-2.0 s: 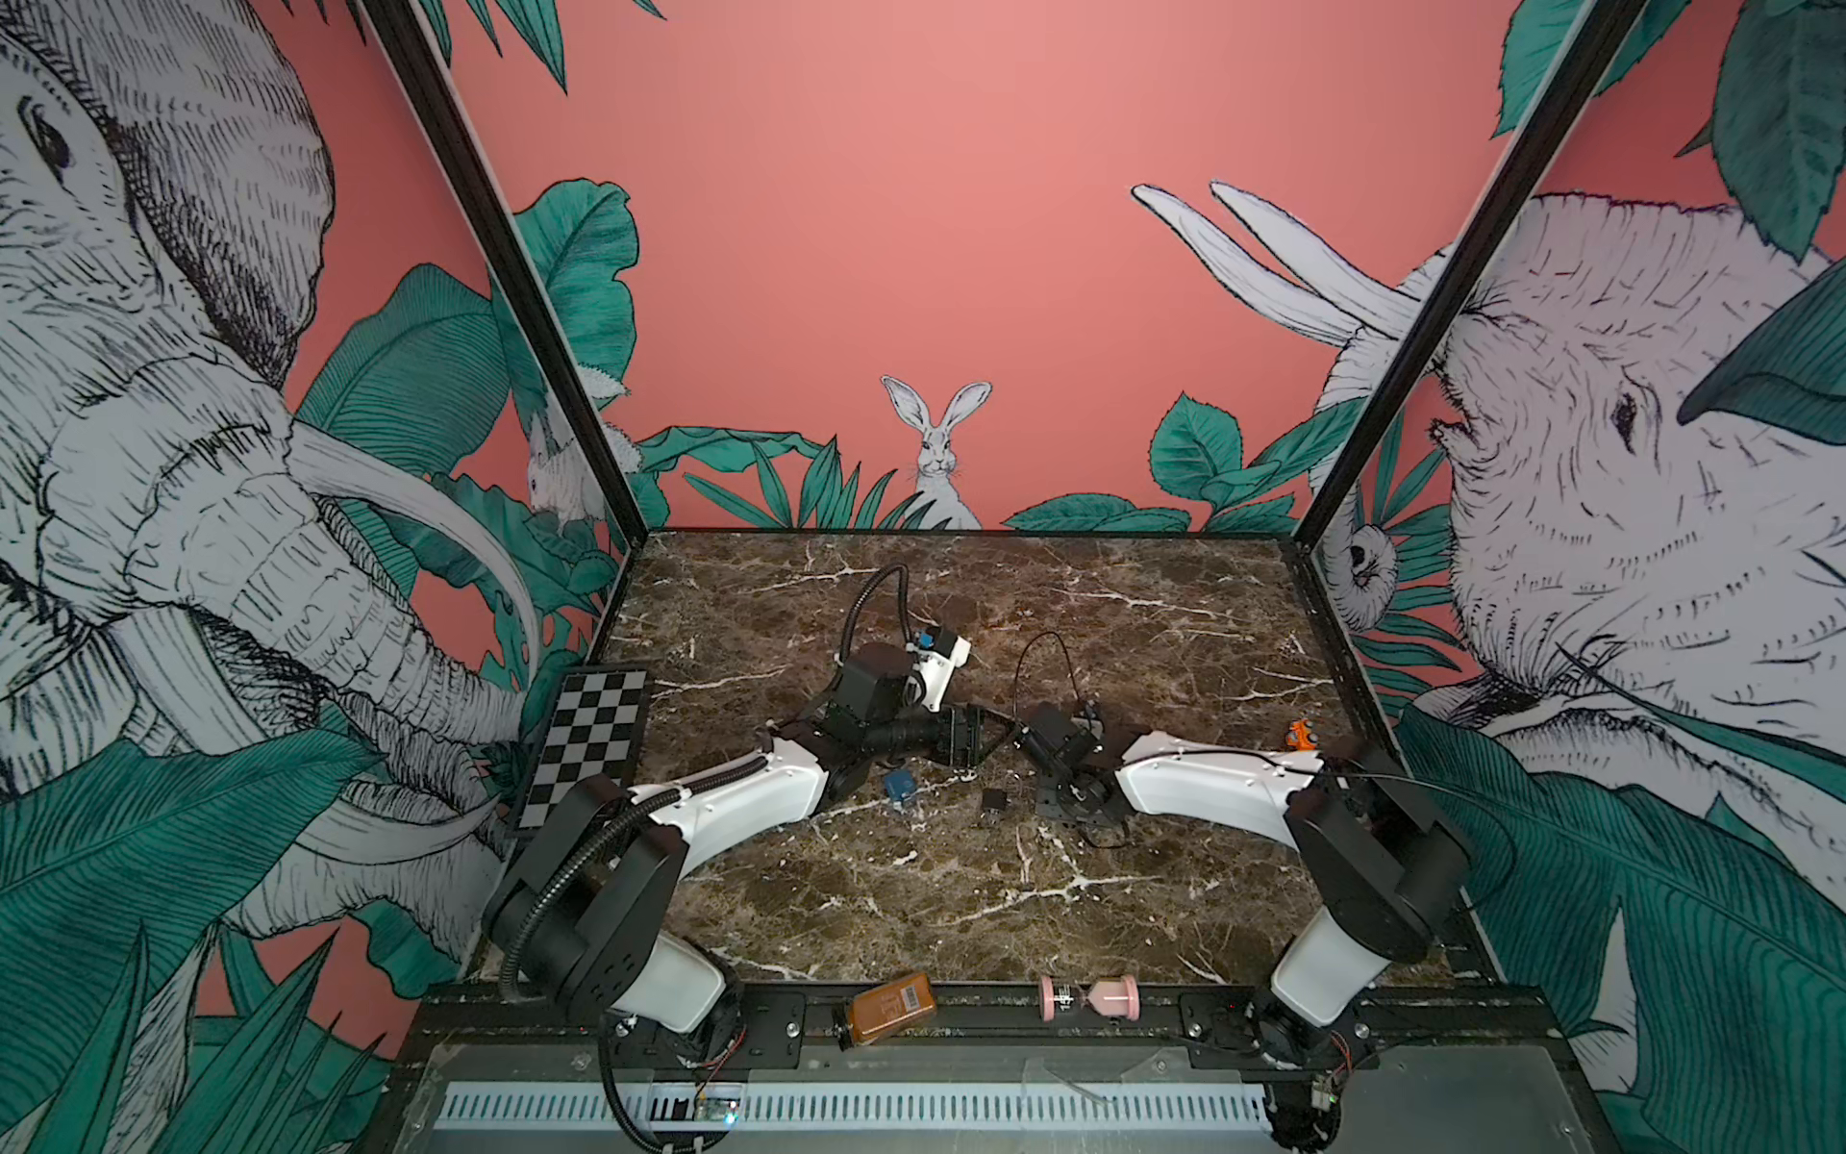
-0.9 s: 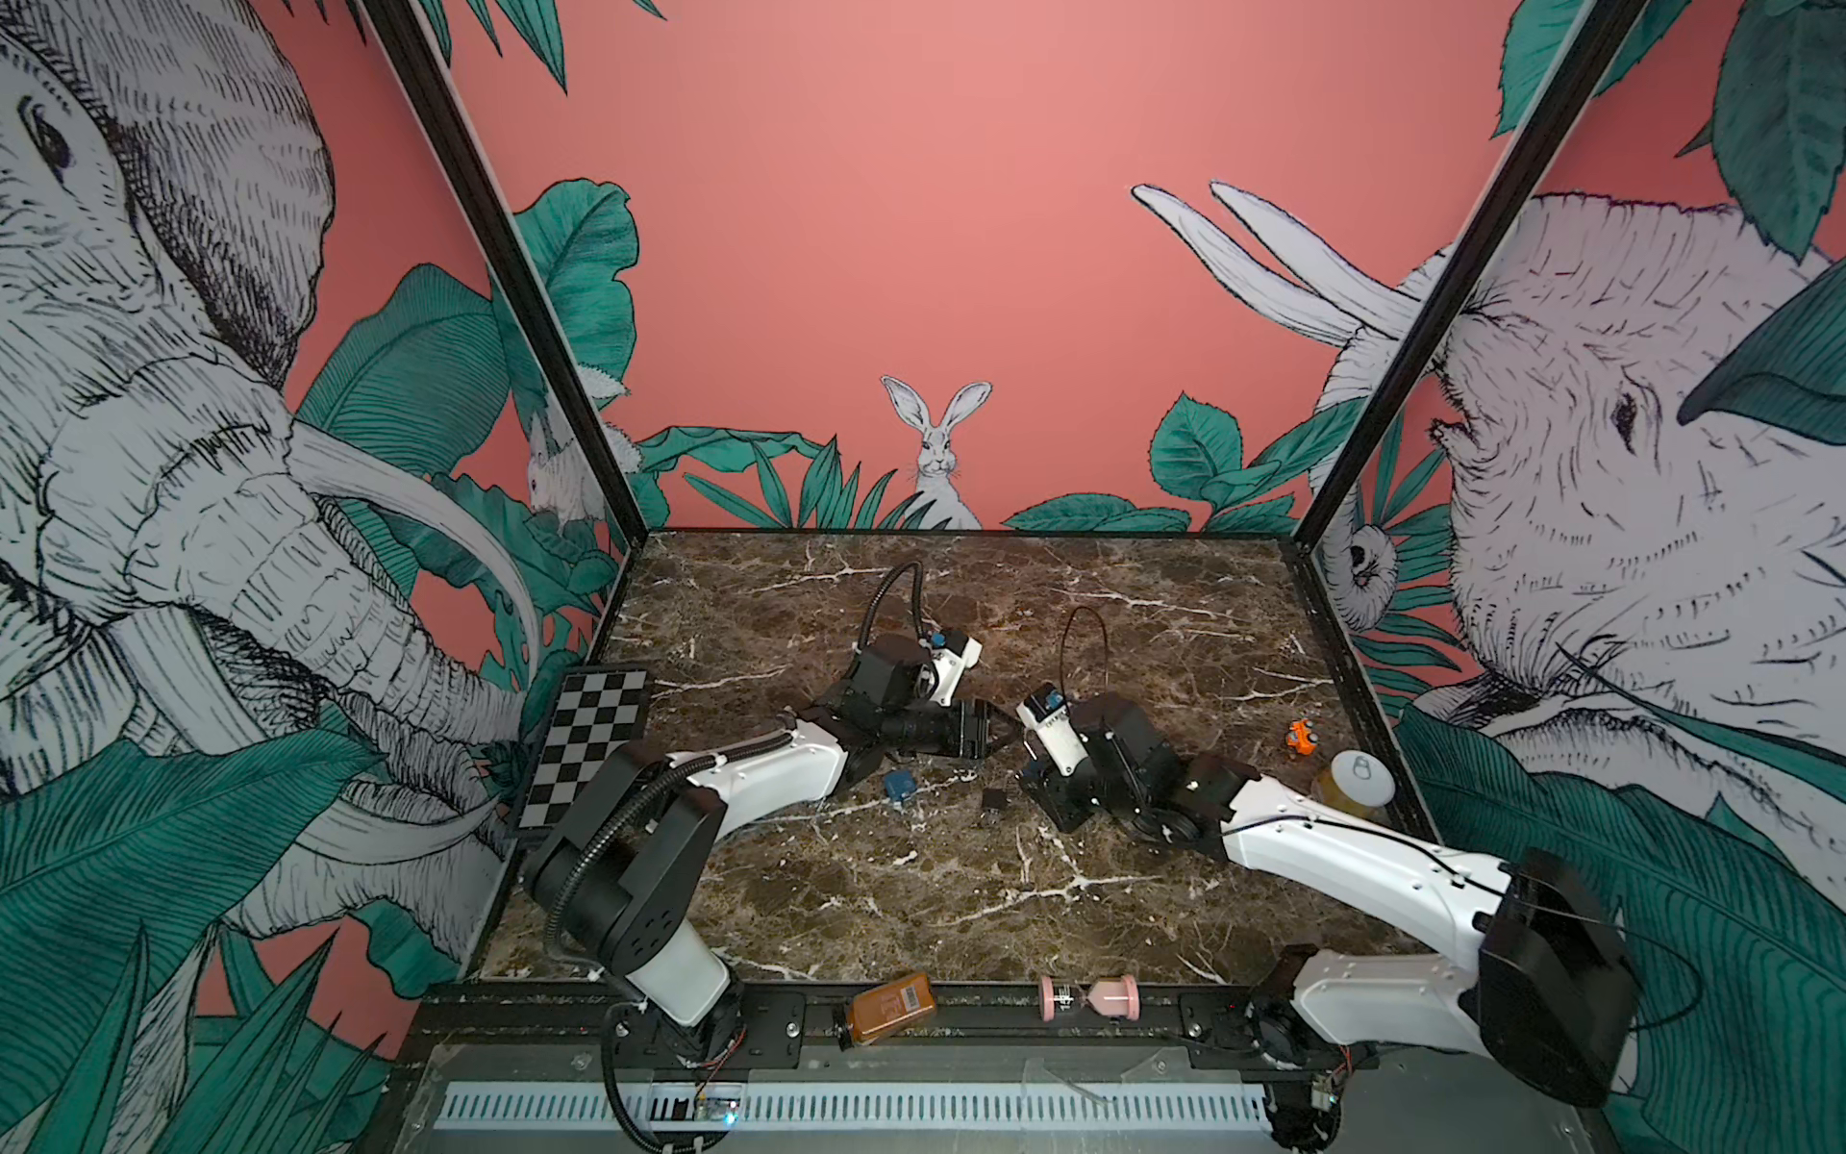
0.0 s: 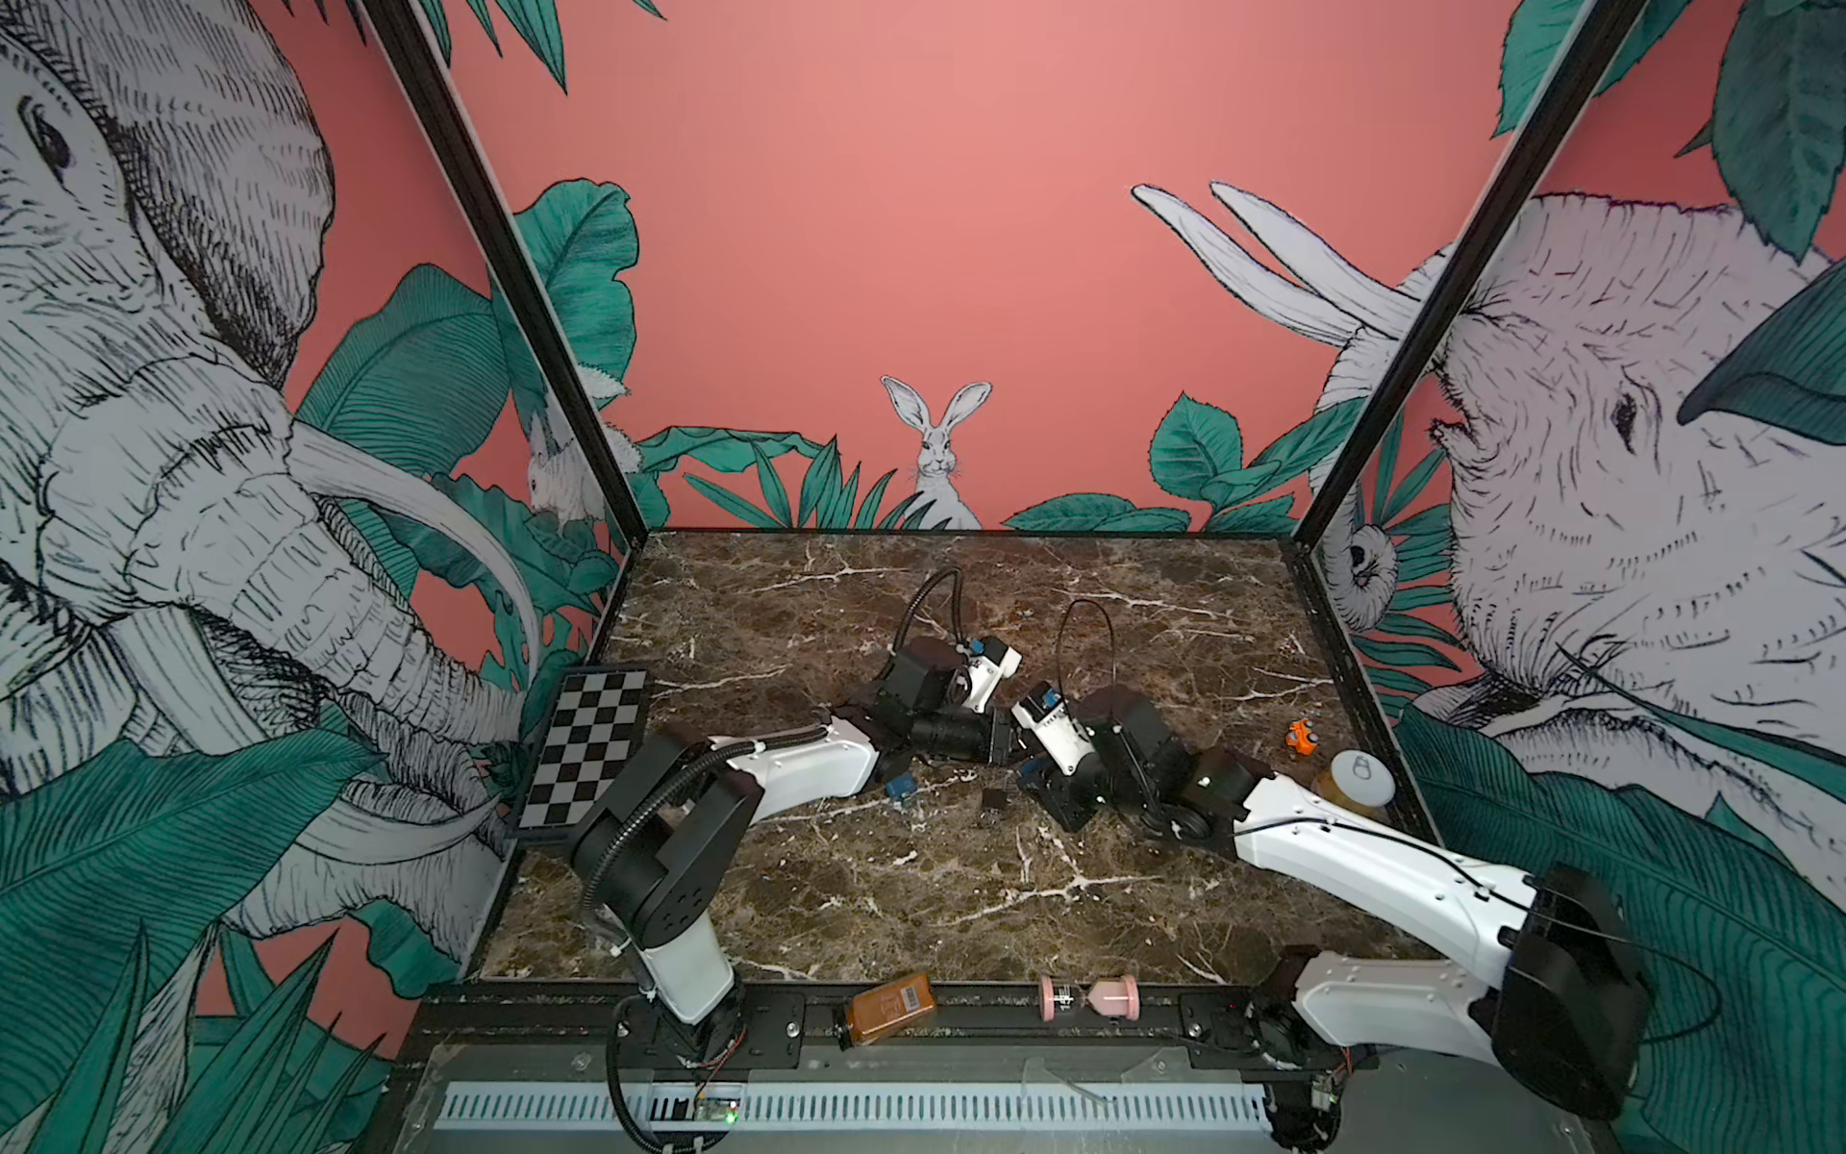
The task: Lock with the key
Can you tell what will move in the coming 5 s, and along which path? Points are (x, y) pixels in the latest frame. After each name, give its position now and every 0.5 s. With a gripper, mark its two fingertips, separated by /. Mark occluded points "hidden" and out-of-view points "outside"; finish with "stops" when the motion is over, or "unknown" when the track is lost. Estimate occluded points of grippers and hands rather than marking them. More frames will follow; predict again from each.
blue padlock: hidden hidden (1018, 692) (1038, 649) (1041, 652) (1043, 650) (1046, 647) (1048, 647) (1053, 650) (1069, 657) (1078, 682)
small silver key: hidden hidden (1033, 710) (1058, 669) hidden hidden hidden hidden hidden hidden (1116, 707)
robot's left gripper: (1039, 742)/(1047, 743) (1053, 735)/(1055, 735) (1020, 666)/(1021, 665) (1039, 623)/(1039, 622) (1045, 626)/(1045, 624) (1048, 628)/(1048, 626) (1049, 620)/(1049, 619) (1051, 622)/(1051, 621) (1056, 626)/(1056, 624) (1023, 627)/(1028, 597) (994, 586)/(1017, 596)
robot's right gripper: (1019, 783)/(1035, 768) (1026, 775)/(1044, 761) (1066, 701)/(1094, 687) (1069, 684)/(1091, 667) (1055, 654)/(1073, 639) (1044, 655)/(1055, 646) (1045, 659)/(1053, 652) (1044, 661)/(1050, 655) (1045, 659)/(1051, 654) (1068, 665)/(1072, 663) (1071, 690)/(1073, 691)

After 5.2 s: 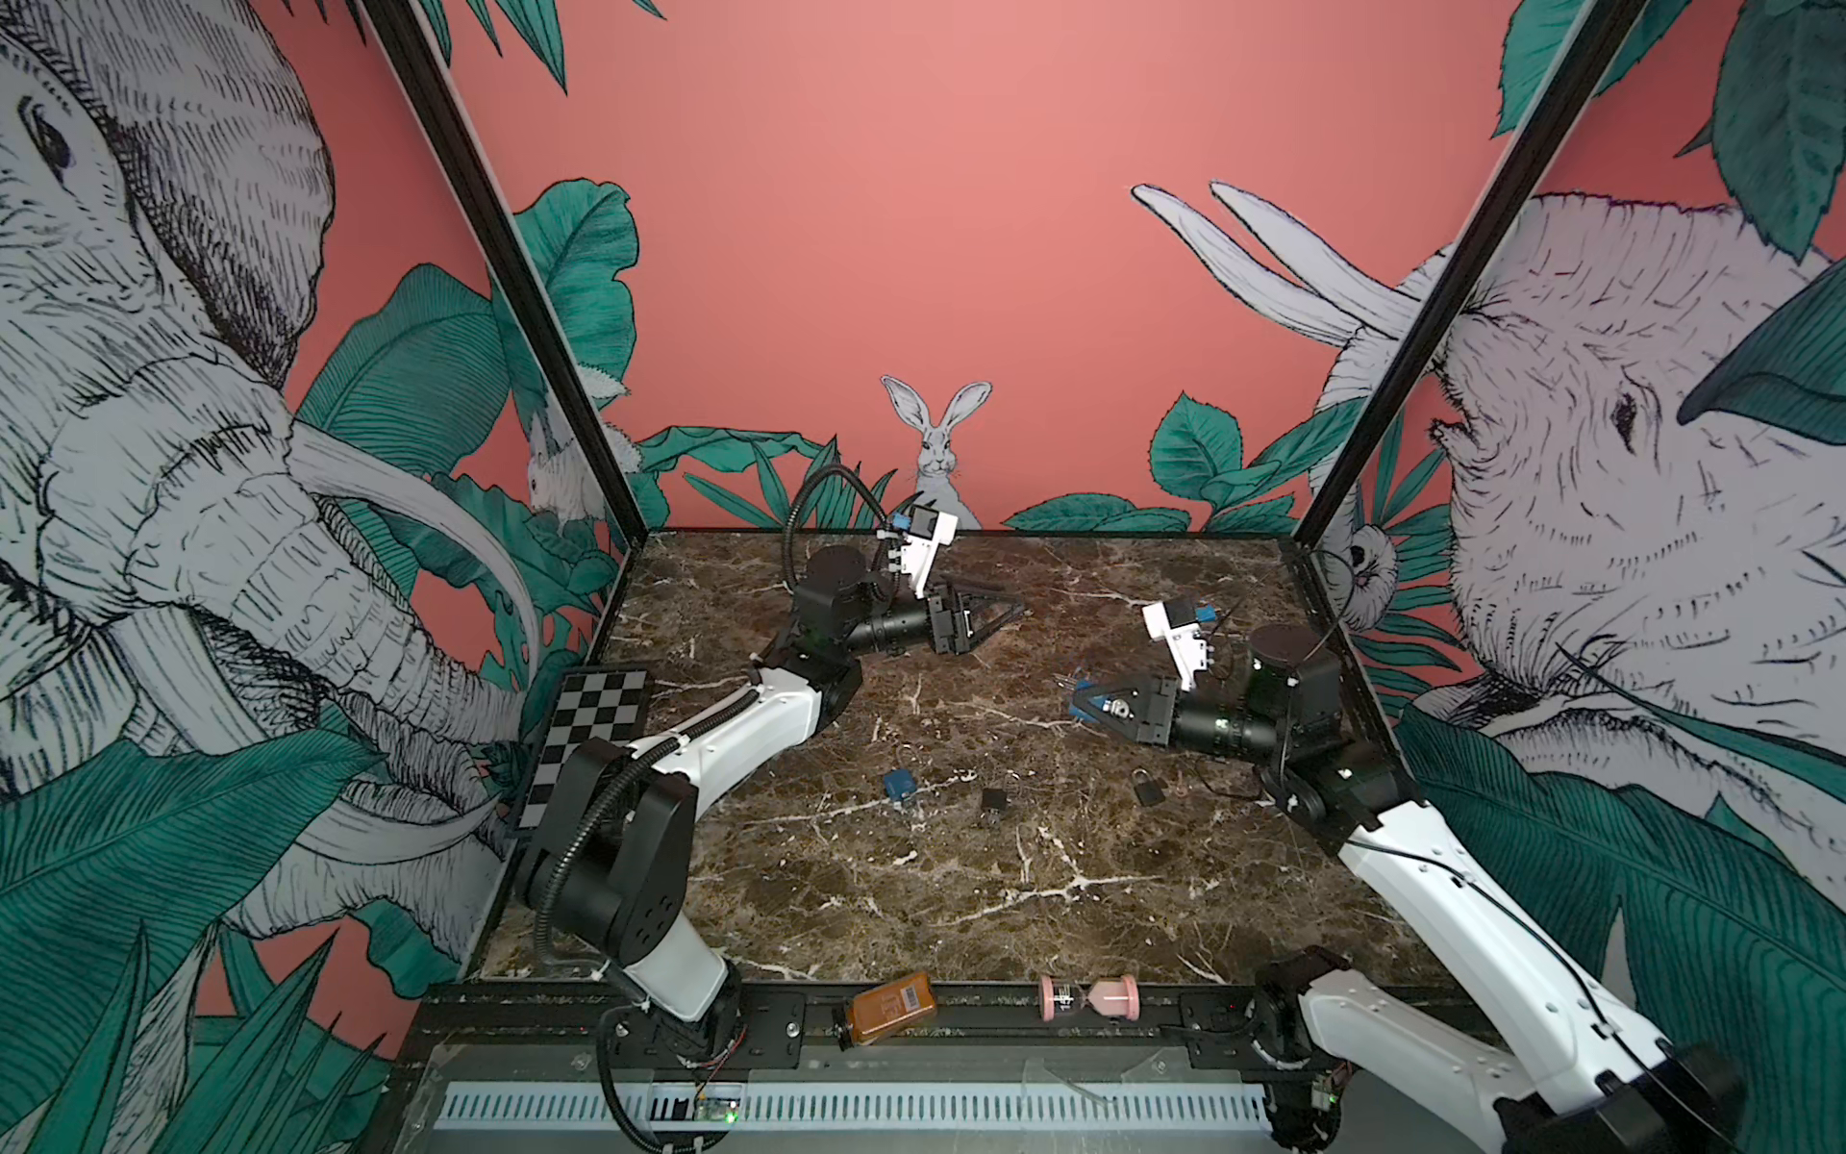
robot's left gripper: (1003, 592)/(1022, 604) (1018, 613)/(1031, 626) (1046, 635)/(1051, 641) (1046, 659)/(1049, 663) (1047, 663)/(1049, 665) stops
robot's right gripper: (1076, 700)/(1078, 701) (1063, 706)/(1064, 708) (1062, 702)/(1063, 703) (1062, 692)/(1063, 694) (1068, 684)/(1069, 685) (1070, 686)/(1070, 688) (1084, 684)/(1086, 686) (1087, 684)/(1088, 685) (1103, 672)/(1104, 673) stops

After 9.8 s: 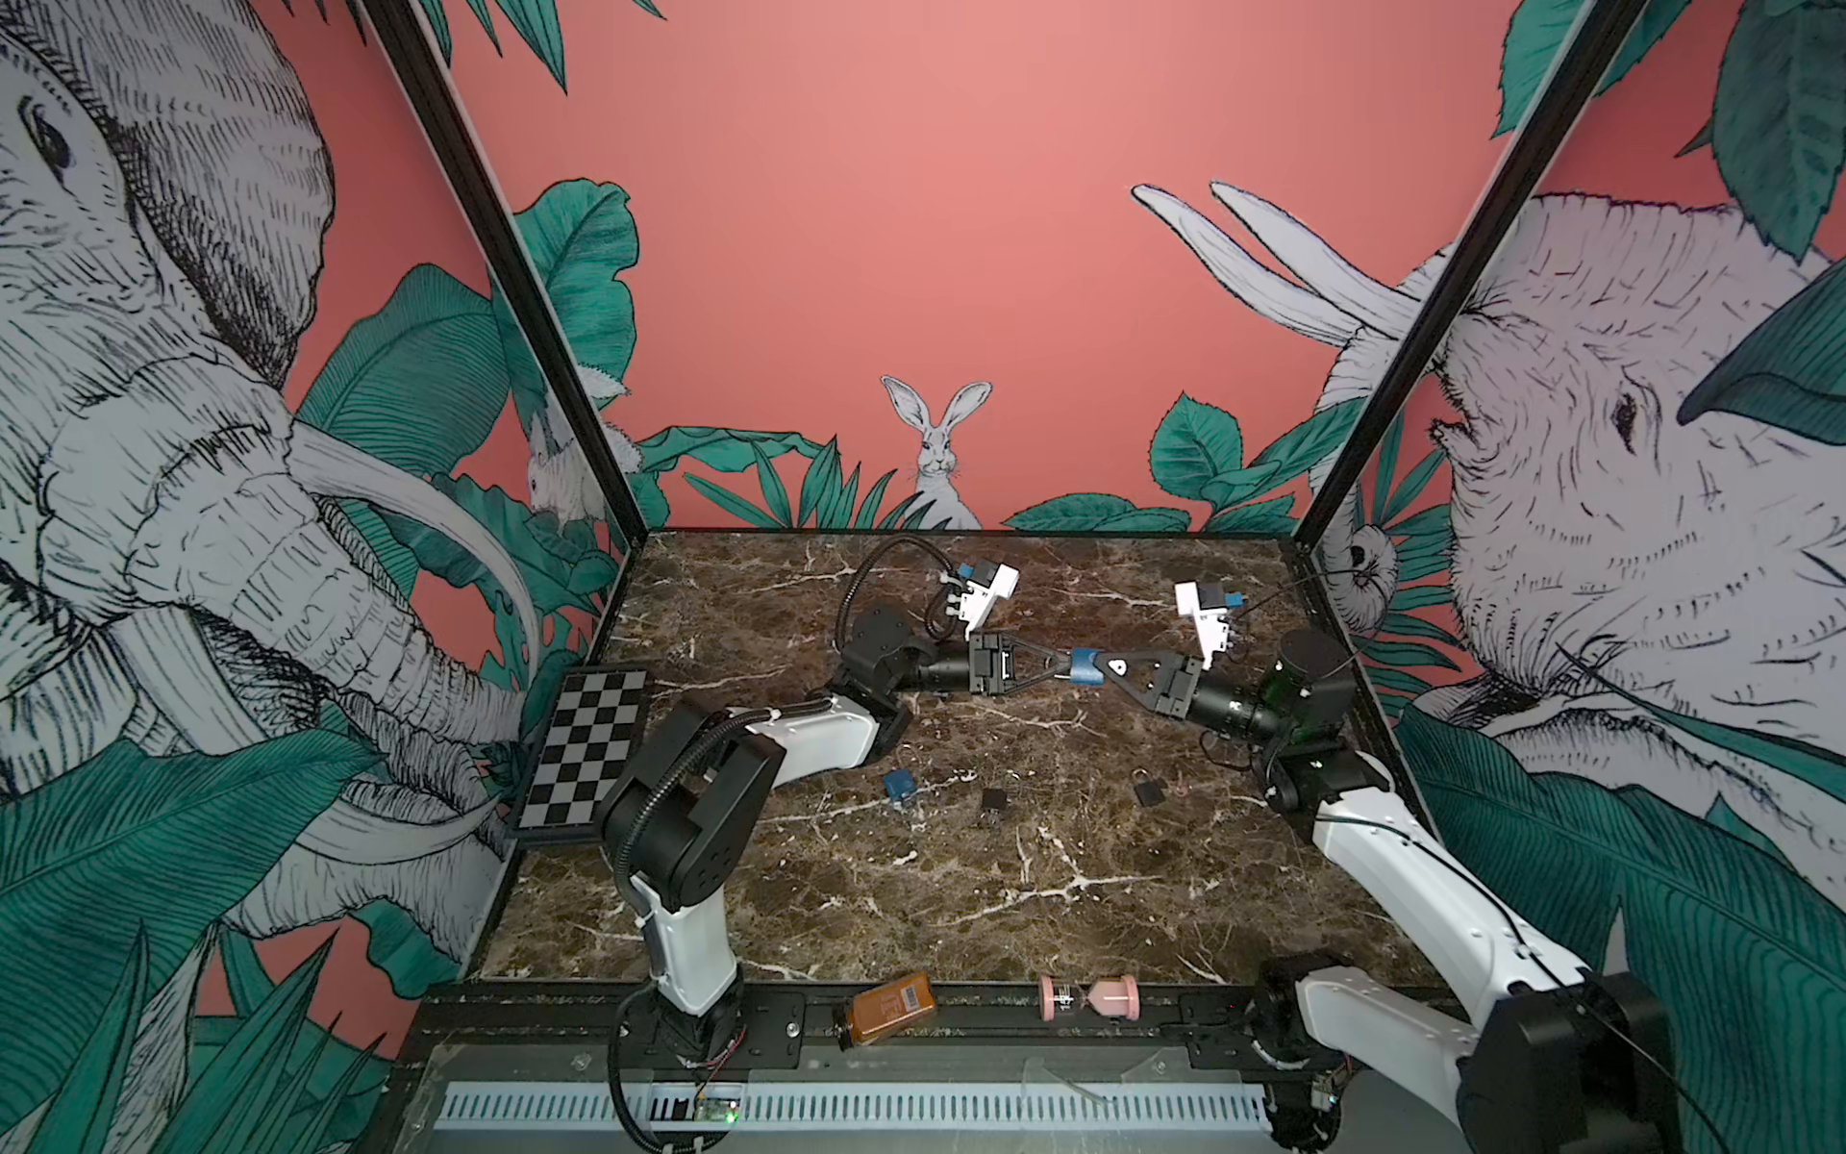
small silver key: (1116, 666) (1116, 672) (1116, 679) (1116, 684) (1119, 681) (1119, 681) (1119, 681) (1116, 680) (1105, 672) (1118, 697) (1110, 707)
robot's right gripper: (1094, 664)/(1095, 665) (1095, 668)/(1095, 669) (1096, 673)/(1097, 674) (1096, 680)/(1096, 681) (1097, 678)/(1098, 678) (1115, 681)/(1117, 683) (1115, 682)/(1115, 682) (1121, 687)/(1121, 687) (1137, 684)/(1137, 684) (1150, 680)/(1152, 678) (1139, 704)/(1142, 697)

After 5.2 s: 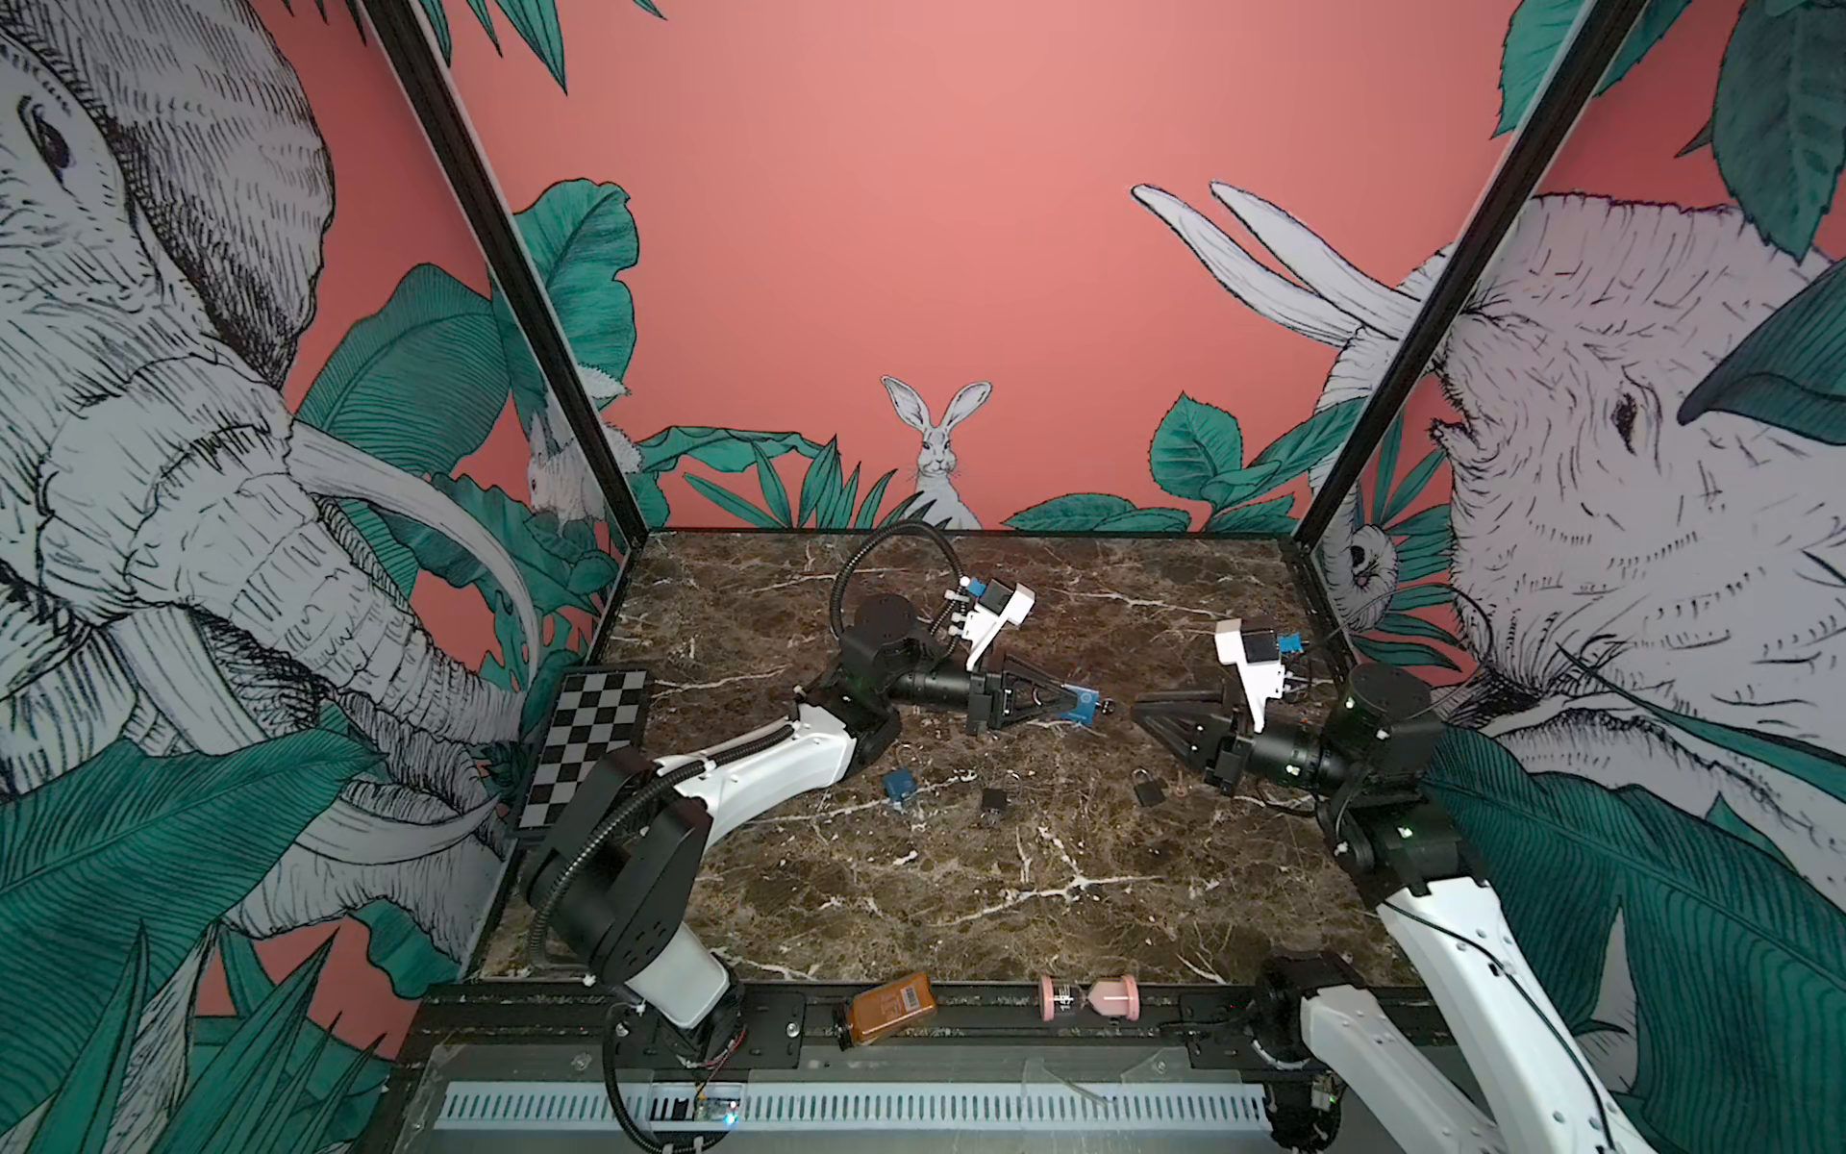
blue padlock: (1076, 704) (1076, 690) (1076, 693) (1077, 694) (1082, 689) (1086, 685) (1100, 761) (1075, 805) stops
robot's left gripper: (1072, 694)/(1072, 698) (1077, 682)/(1076, 686) (1077, 684)/(1076, 688) (1077, 685)/(1076, 689) (1074, 682)/(1073, 686) (1063, 674)/(1062, 678) (1092, 774)/(1094, 777) (1077, 798)/(1080, 801) (1080, 800)/(1083, 804) (1082, 783)/(1089, 795) (1063, 755)/(1076, 777)
robot's right gripper: (1131, 715)/(1133, 707) (1123, 719)/(1124, 712) (1105, 709)/(1106, 706) (1102, 704)/(1102, 704) (1106, 702)/(1106, 702) (1132, 683)/(1132, 683) (1136, 760)/(1136, 760) (1123, 778)/(1123, 778) (1114, 786)/(1114, 786) stops

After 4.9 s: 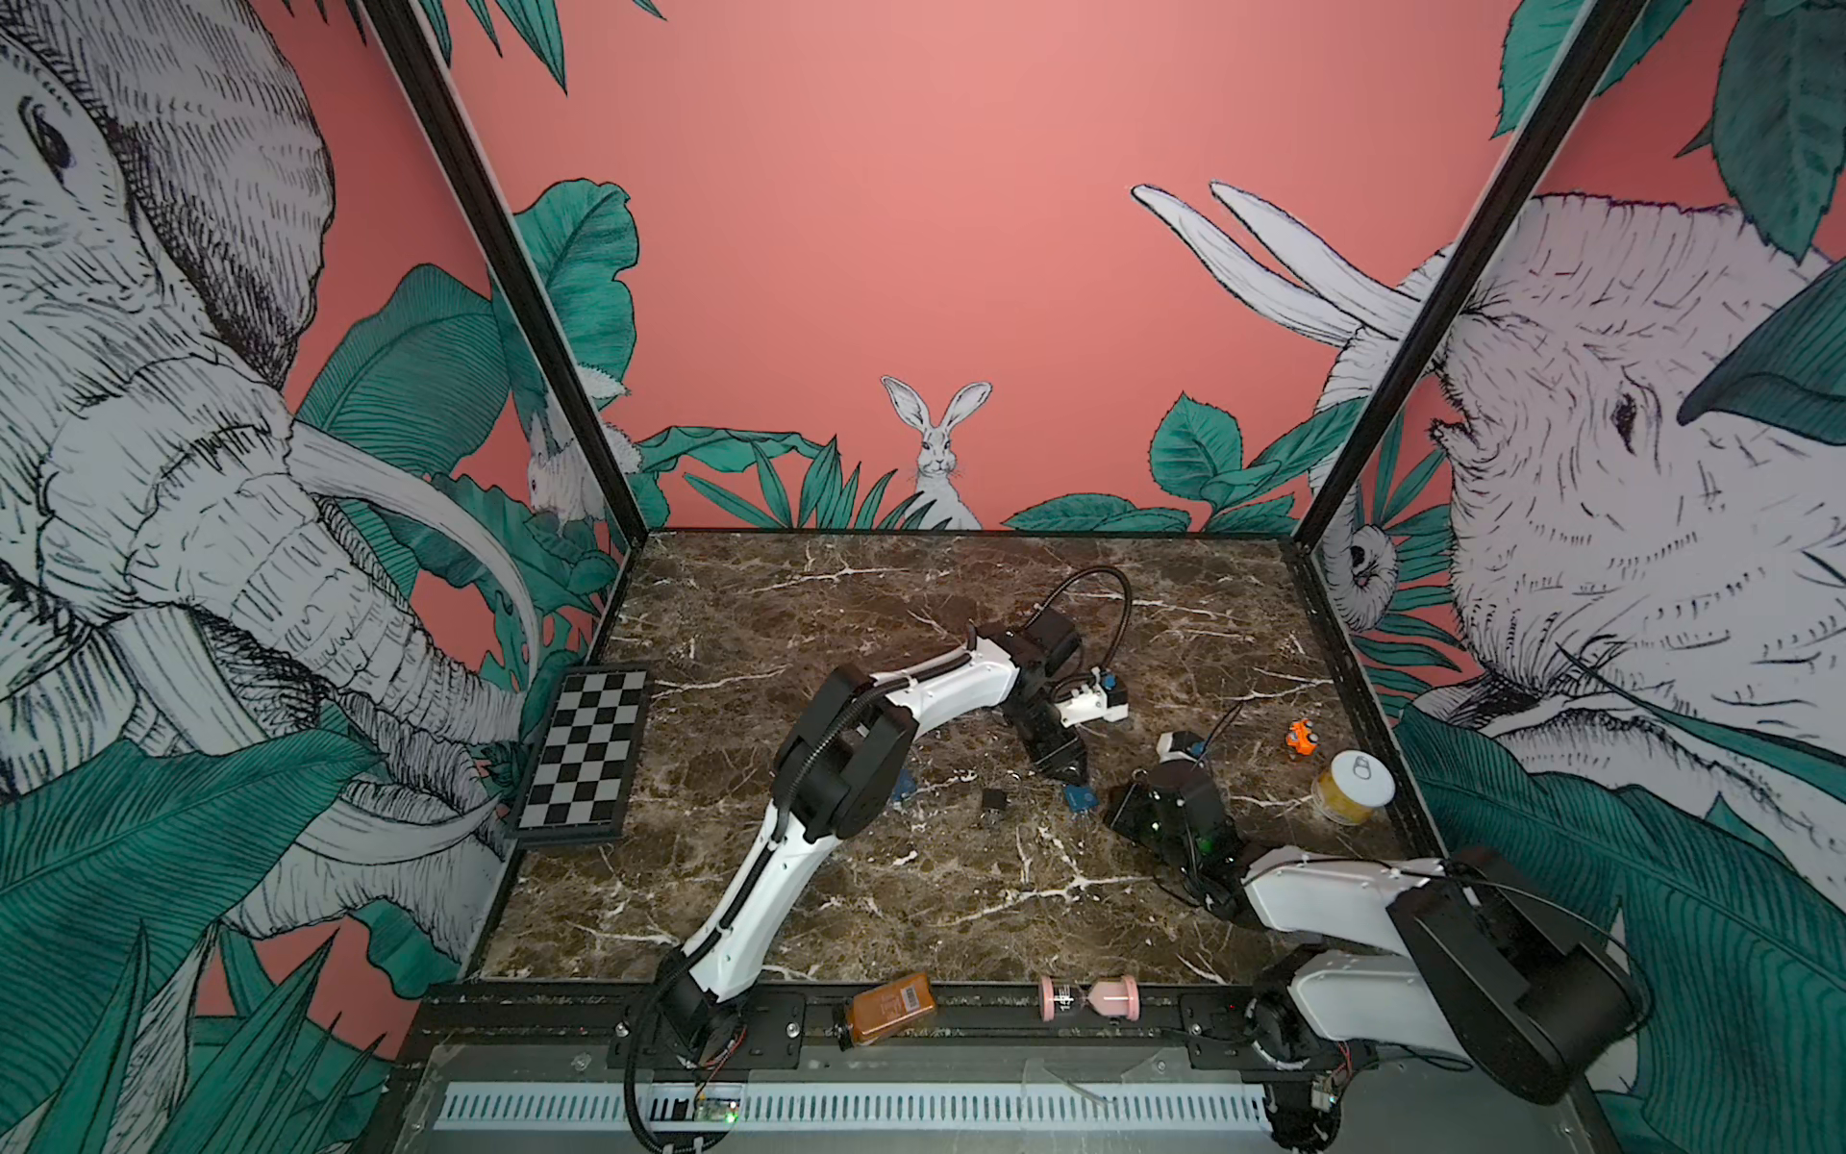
robot's left gripper: (1070, 760)/(1082, 781) (1021, 661)/(1044, 680) (989, 688)/(1016, 699) (909, 690)/(941, 692) (897, 694)/(933, 693) (893, 699)/(929, 699) (897, 703)/(931, 702) (901, 709)/(934, 708) (904, 709)/(932, 707) (967, 724)/(988, 721) (1005, 726)/(1017, 724)
robot's right gripper: (1111, 792)/(1112, 792) (1093, 782)/(1102, 787) (1097, 752)/(1113, 759) (1008, 746)/(1041, 748) (982, 781)/(1019, 782) (972, 790)/(1007, 791) (980, 801)/(1009, 801) (981, 802)/(1004, 802) (990, 808)/(1007, 803) (982, 773)/(996, 763) (985, 770)/(999, 759)

